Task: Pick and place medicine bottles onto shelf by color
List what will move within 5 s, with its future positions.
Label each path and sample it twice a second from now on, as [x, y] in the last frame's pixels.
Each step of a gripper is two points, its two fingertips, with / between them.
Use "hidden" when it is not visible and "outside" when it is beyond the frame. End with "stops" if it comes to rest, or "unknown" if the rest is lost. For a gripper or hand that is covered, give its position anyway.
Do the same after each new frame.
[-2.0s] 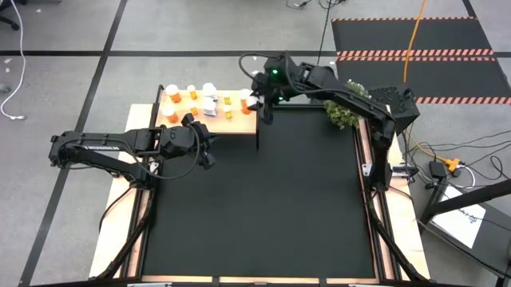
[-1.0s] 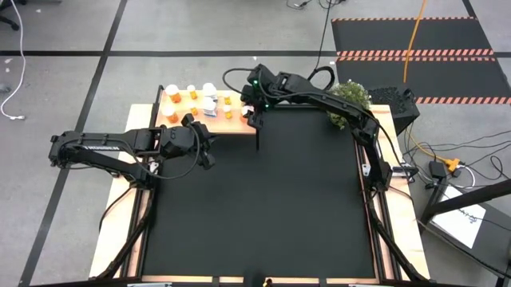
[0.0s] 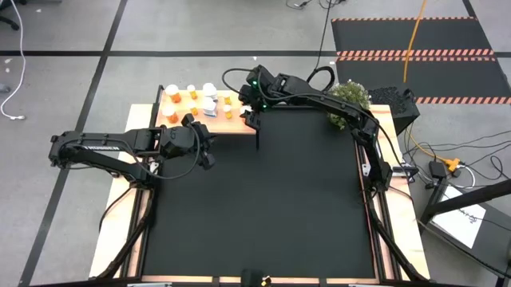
left gripper: [220, 137]/[219, 136] [218, 134]/[217, 133] [217, 138]/[216, 136] [215, 141]/[214, 140] [215, 153]/[215, 151] [217, 164]/[216, 162] [214, 168]/[214, 166] [209, 167]/[209, 165] [206, 167]/[206, 165] [204, 166]/[204, 165] [201, 166]/[201, 164]
right gripper: [240, 116]/[242, 102] [248, 120]/[247, 103] [271, 145]/[269, 127] [291, 167]/[291, 152] [305, 177]/[305, 163] [313, 179]/[314, 165] [315, 179]/[315, 165] [315, 179]/[315, 168] [317, 176]/[316, 172] stops

